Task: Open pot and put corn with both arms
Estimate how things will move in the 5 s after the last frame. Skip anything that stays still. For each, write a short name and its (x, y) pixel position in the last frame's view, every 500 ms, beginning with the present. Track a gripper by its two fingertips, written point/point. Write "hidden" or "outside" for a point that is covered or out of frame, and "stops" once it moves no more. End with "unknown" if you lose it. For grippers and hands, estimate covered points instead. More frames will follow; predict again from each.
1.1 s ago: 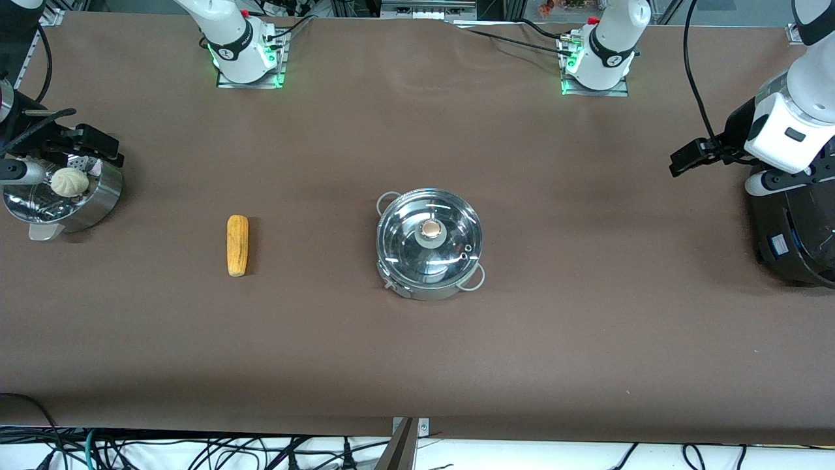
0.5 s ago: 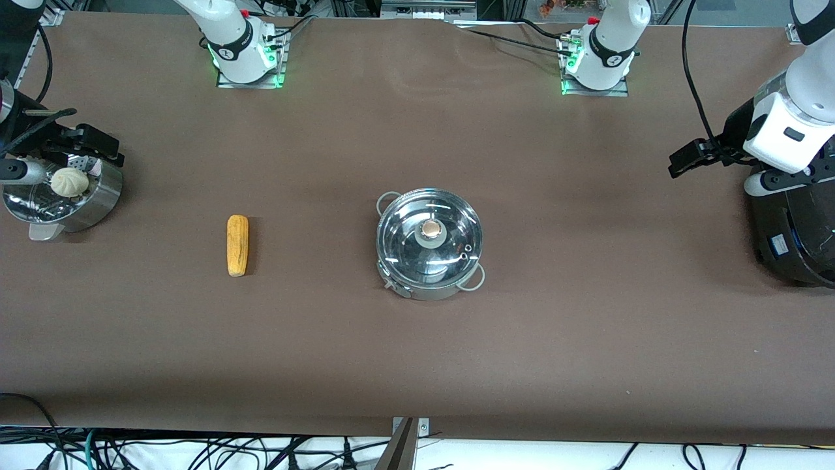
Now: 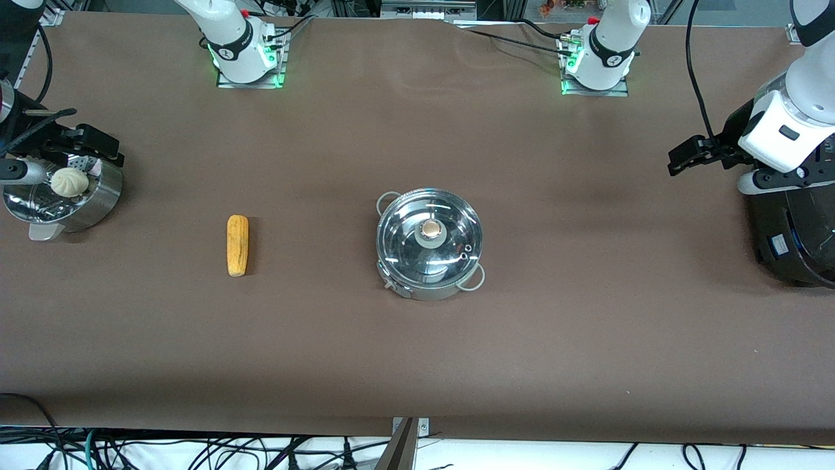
yellow corn cob: (237, 245) (237, 245) (237, 245) (237, 245) (237, 245) (237, 245) (236, 244) (232, 241) (202, 217) (165, 182) (211, 197)
glass pot lid with knob: (429, 236) (429, 236) (429, 236) (429, 236) (429, 236) (429, 236) (429, 236) (429, 236) (429, 236) (430, 235) (471, 218)
robot's left gripper: (671, 171)/(721, 164) (670, 168)/(721, 166) (669, 168)/(720, 166) (583, 173)/(631, 173) (473, 204)/(517, 199) (419, 218)/(457, 209) (409, 224)/(447, 214) (410, 229)/(444, 220) (417, 228)/(436, 223) (418, 226)/(437, 221) (450, 198)/(472, 193)
robot's right gripper: (70, 163)/(120, 163) (70, 163)/(120, 163) (70, 162)/(120, 162) (135, 190)/(180, 186) (195, 226)/(233, 223) (215, 234)/(249, 233) (234, 234)/(251, 233) (230, 233)/(243, 232) (194, 206)/(210, 206) (159, 163)/(178, 163) (199, 178)/(215, 176)

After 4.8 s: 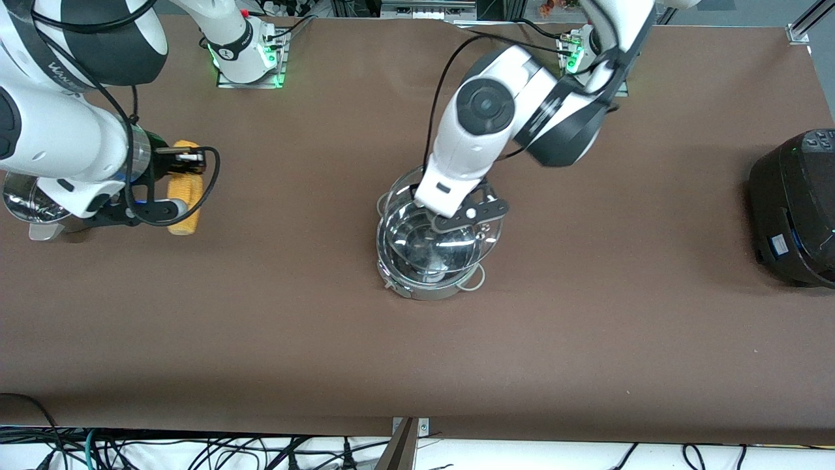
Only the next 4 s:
yellow corn cob: (185, 188) (279, 218) (374, 239) (413, 246) (431, 248) (441, 245) stops
glass pot lid with knob: (442, 219) (538, 213) (611, 211) (622, 224) (619, 232) (611, 235) stops
robot's left gripper: (428, 205)/(449, 200) (526, 204)/(549, 200) (619, 196)/(641, 194) (621, 212)/(640, 210) (616, 223)/(633, 221) (604, 225)/(628, 223) (632, 224)/(672, 223) (694, 205)/(744, 205) (720, 202)/(774, 199)
robot's right gripper: (179, 170)/(196, 168) (280, 204)/(296, 202) (373, 229)/(387, 229) (422, 227)/(435, 228) (430, 229)/(444, 230) (405, 216)/(443, 220) (286, 212)/(330, 215) (164, 222)/(214, 217) (108, 193)/(154, 186)

